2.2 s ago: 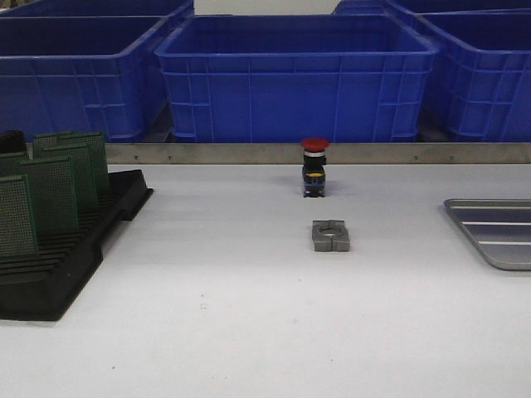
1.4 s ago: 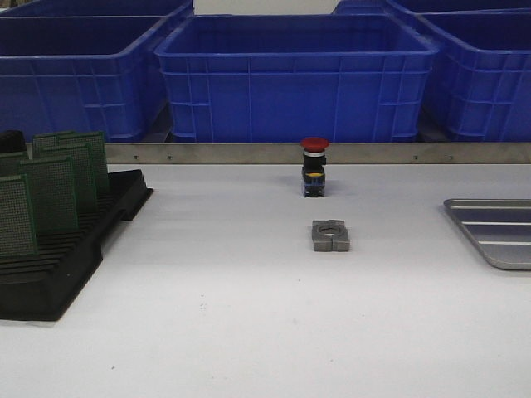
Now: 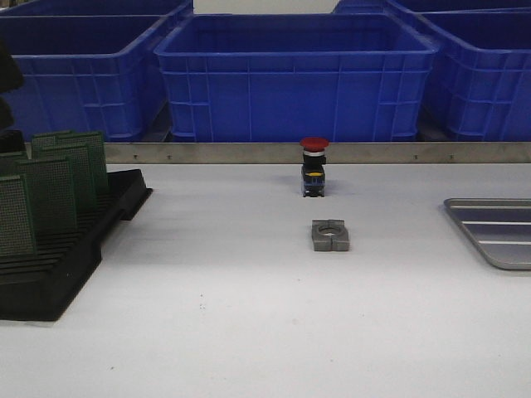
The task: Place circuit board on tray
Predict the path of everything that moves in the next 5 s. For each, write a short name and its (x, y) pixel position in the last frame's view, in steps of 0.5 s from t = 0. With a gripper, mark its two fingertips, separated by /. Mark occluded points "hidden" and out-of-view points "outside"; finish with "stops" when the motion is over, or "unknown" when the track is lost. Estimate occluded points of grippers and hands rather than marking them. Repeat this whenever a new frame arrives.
green perforated circuit board: (7, 216) (7, 216) (6, 216) (14, 198) (83, 116) (227, 67) (304, 72) (318, 72) stops
robot's left gripper: (4, 81)/outside (24, 151)/(1, 180) (21, 198)/(10, 211) (14, 188)/(13, 189) (104, 86)/(103, 86) (232, 27)/(232, 27) (327, 31)/(327, 31) stops
robot's right gripper: outside outside outside outside outside outside outside outside outside (447, 58)/(467, 44) (364, 79)/(377, 72)

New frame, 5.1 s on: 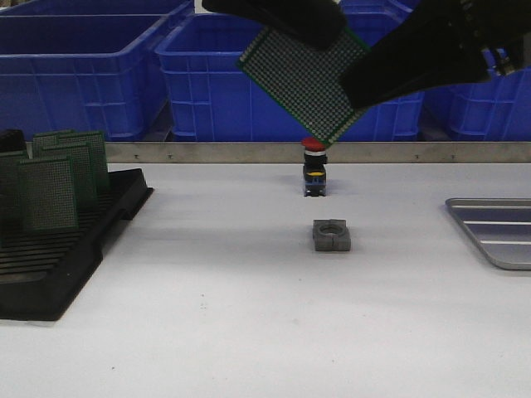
green perforated circuit board: (318, 72) (317, 73) (365, 109) (443, 166) (504, 213) (504, 222) (504, 232) stops
green perforated circuit board: (48, 195) (48, 195) (48, 195) (48, 195) (48, 195) (48, 195) (48, 195) (44, 195) (35, 194) (71, 155) (181, 117)
robot's left gripper: (327, 31)/(327, 31) (327, 32)/(327, 31) (262, 6)/(261, 4) (251, 15)/(249, 16) (251, 15)/(249, 16) (169, 71)/(150, 96) (59, 107)/(42, 131) (60, 163)/(46, 186) (52, 189)/(49, 192) (72, 139)/(71, 139) (194, 88)/(194, 88)
robot's right gripper: (365, 82)/(372, 78) (364, 82)/(364, 82) (401, 112)/(401, 112) (527, 197)/(528, 197) (526, 211)/outside outside (529, 190)/outside (529, 191)/outside (528, 191)/outside (520, 190)/outside (446, 141)/(472, 138)

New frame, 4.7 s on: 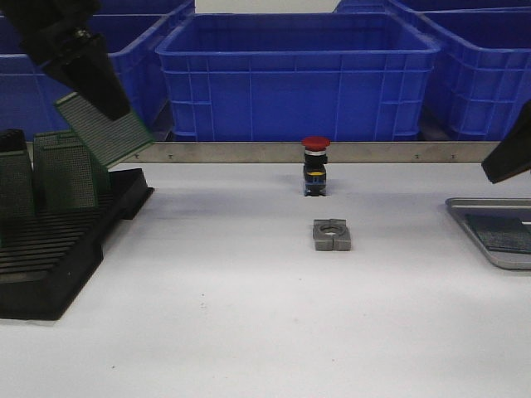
green perforated circuit board: (105, 124) (228, 114) (288, 116) (296, 113) (304, 109) (449, 111) (521, 175) (521, 221) (519, 228) stops
robot's left gripper: (117, 108)/(117, 108) (237, 91)/(237, 91) (305, 88)/(305, 88) (307, 86)/(307, 86) (298, 73)/(299, 80) (254, 49)/(256, 55) (254, 49)/(256, 55) (254, 49)/(256, 55) (243, 45)/(245, 45) outside outside
robot's right gripper: (509, 170)/outside (400, 153)/(413, 138) (315, 138)/(332, 118) (321, 127)/(322, 126) (322, 123)/(322, 123) (448, 130)/(449, 130) outside outside outside (497, 43)/(497, 43) outside

